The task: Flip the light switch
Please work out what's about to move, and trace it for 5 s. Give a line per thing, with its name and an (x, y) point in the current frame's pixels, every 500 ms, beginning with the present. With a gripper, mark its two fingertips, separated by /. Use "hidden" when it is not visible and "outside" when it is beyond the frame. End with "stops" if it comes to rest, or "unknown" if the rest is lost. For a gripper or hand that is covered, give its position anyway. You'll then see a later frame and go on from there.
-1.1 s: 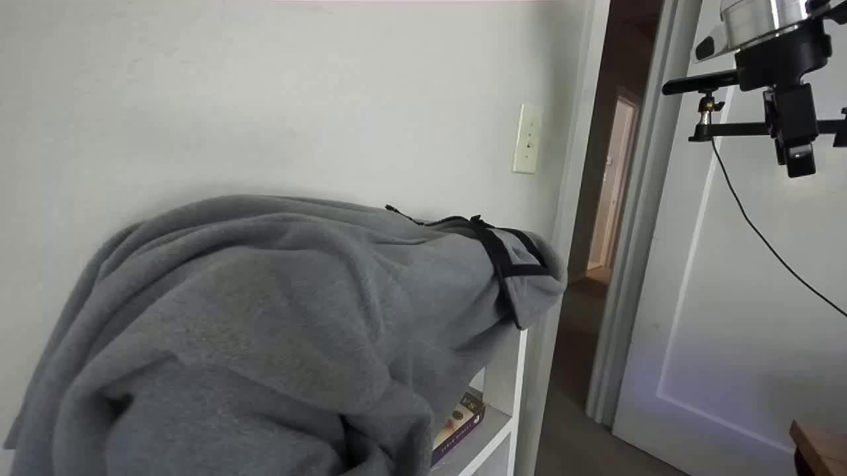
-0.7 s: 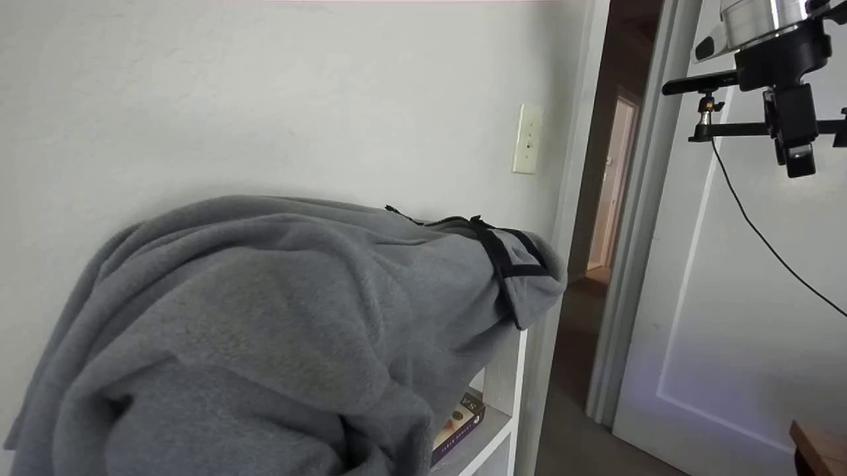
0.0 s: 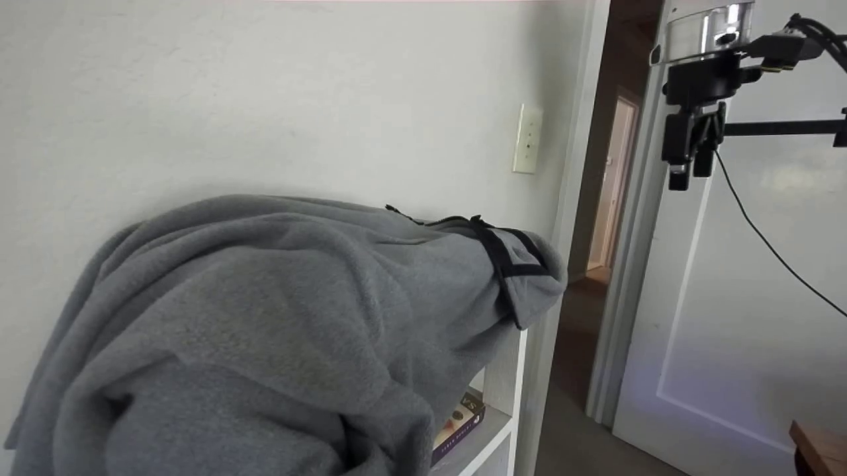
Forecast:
gripper: (701, 176)/(678, 189) (646, 161)/(614, 166) (607, 151)/(574, 144) (583, 157)/(551, 135) (576, 155)/(549, 127) (570, 149)/(544, 120) (560, 144)/(536, 114) (560, 154)/(538, 124) (552, 158)/(532, 124) (545, 157)/(527, 122) (538, 154)/(521, 116)

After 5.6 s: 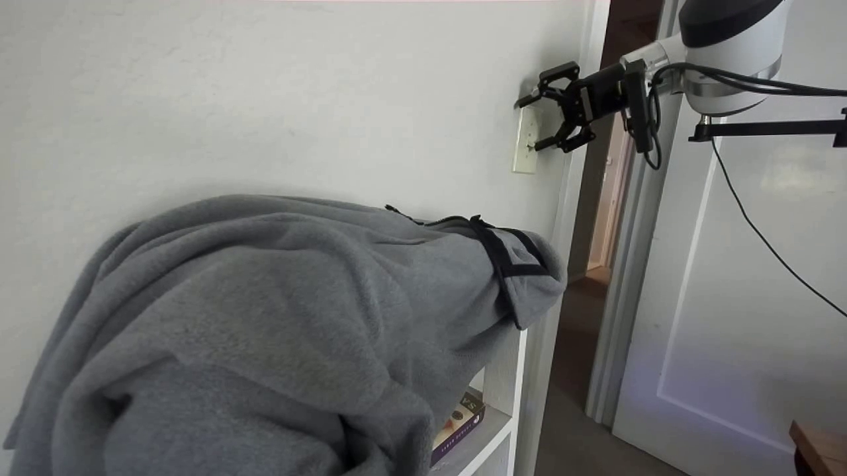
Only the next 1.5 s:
gripper: (533, 148)/(519, 108) (534, 146)/(520, 105) (536, 118)/(527, 73) (557, 137)/(538, 101)

